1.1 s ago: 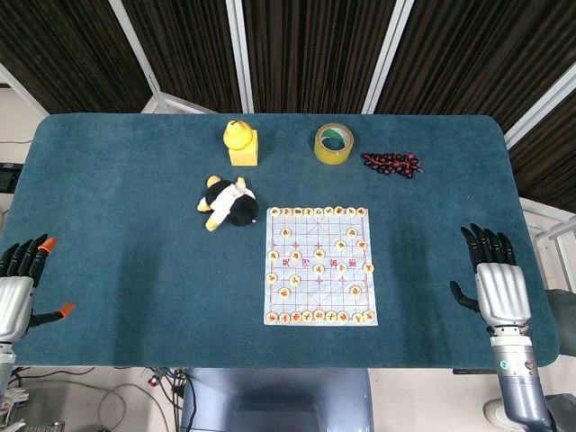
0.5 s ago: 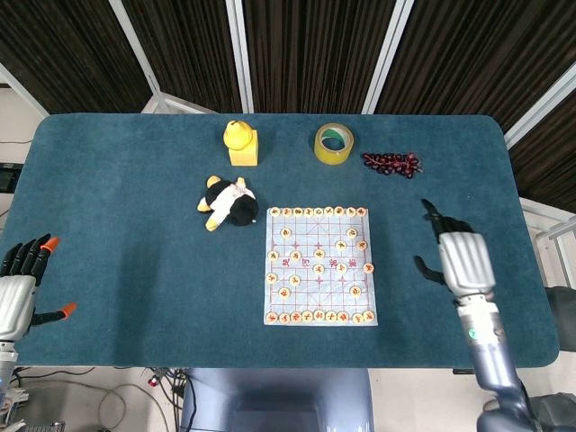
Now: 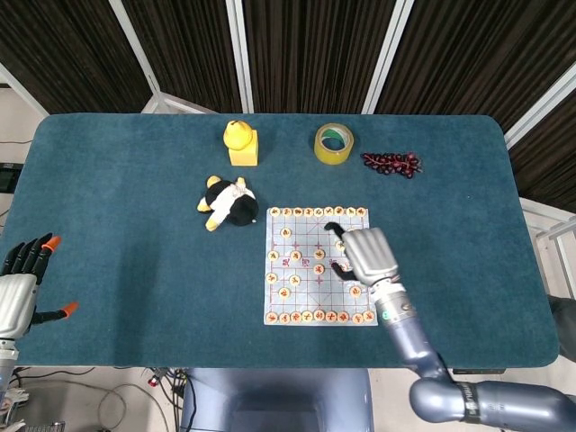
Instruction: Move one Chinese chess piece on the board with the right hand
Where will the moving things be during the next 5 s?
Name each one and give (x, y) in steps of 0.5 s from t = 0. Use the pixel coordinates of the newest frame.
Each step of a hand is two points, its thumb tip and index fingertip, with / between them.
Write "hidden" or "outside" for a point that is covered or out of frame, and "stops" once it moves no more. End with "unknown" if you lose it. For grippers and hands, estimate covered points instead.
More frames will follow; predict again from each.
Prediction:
right robot hand: (333, 264)/(326, 228) (313, 286)/(308, 266) (320, 283)/(316, 263) (318, 282)/(314, 262) (318, 280)/(316, 261) (319, 280)/(318, 261) (320, 280)/(319, 261) (320, 279)/(320, 263) (318, 278)/(319, 264) (317, 270)/(319, 257) (318, 264)/(320, 250)

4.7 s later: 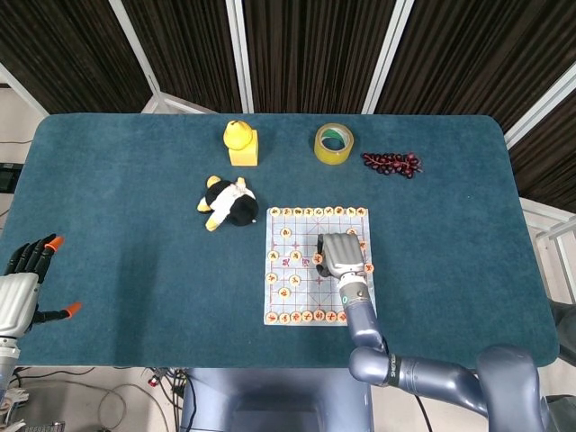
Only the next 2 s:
right robot hand: (318, 266)/(320, 252) (319, 263)/(321, 249) (321, 260)/(322, 245) (323, 260)/(322, 237) (322, 260)/(321, 233)

